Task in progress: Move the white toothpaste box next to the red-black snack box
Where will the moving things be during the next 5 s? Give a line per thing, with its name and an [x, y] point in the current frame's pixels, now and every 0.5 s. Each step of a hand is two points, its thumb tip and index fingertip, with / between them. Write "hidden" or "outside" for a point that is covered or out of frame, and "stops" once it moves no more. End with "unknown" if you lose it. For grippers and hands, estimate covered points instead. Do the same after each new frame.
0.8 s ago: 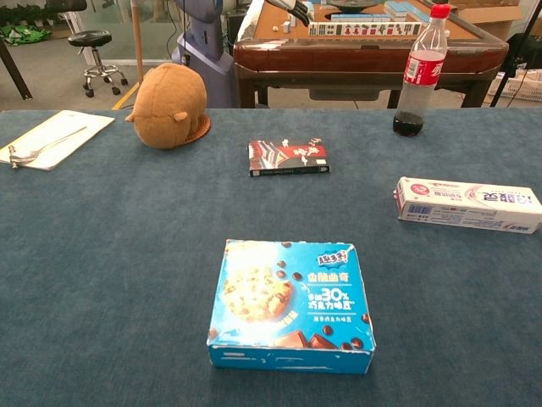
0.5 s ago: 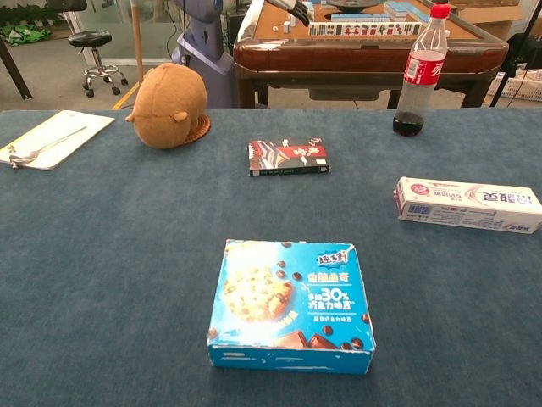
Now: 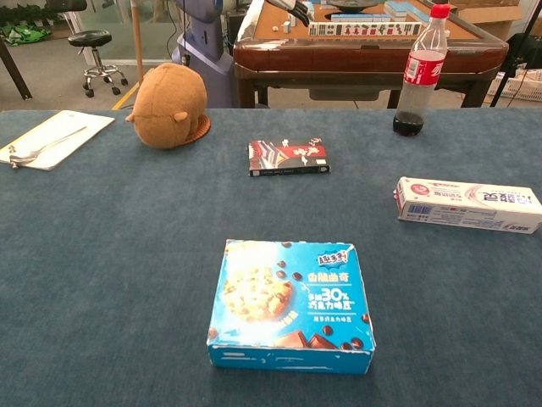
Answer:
white toothpaste box: [468, 205] [468, 205] [468, 205] [468, 205] [468, 205] [463, 204] [440, 201] [402, 196] [364, 192] [331, 190] [304, 189]
five-fingered robot hand: outside outside outside outside outside [540, 235]/[530, 207] [540, 229]/[507, 202] [505, 221]/[467, 195] [462, 213]/[426, 187] [428, 210]/[394, 184] [403, 213]/[368, 187]

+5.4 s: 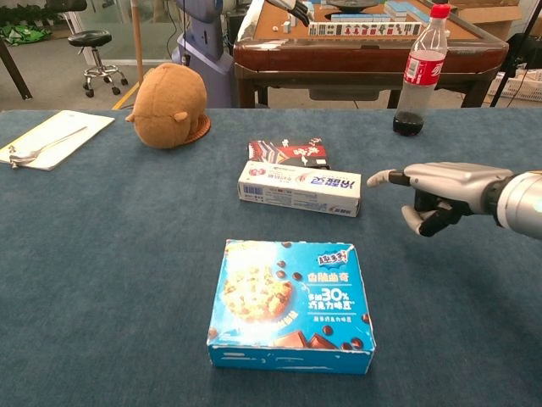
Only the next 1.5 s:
five-fingered robot hand: [405, 209]/[368, 183] [504, 207]/[456, 144] outside outside

